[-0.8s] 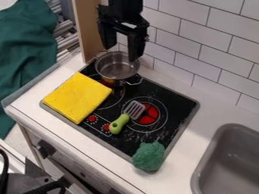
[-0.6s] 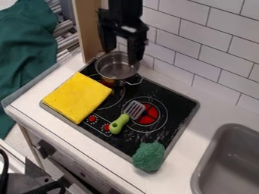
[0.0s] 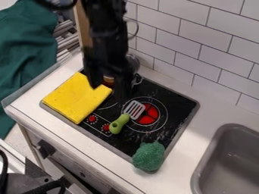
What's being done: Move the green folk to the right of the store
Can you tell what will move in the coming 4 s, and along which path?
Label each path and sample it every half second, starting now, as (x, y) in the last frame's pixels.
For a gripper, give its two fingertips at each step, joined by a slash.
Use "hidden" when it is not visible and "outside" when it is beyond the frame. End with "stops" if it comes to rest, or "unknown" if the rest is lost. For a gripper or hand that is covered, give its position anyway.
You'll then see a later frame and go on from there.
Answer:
toy spatula with green handle: (127, 117) (127, 117) (127, 117) (127, 117) (127, 117) (124, 114) (111, 94) (94, 89) (79, 83)
black robot gripper: (94, 88)/(121, 102) (99, 98)/(125, 111) (102, 108)/(128, 121) (107, 118)/(132, 131) (112, 121)/(131, 130) (115, 118)/(125, 124) (101, 99)/(112, 106) (84, 94)/(96, 101) (68, 89)/(79, 96)

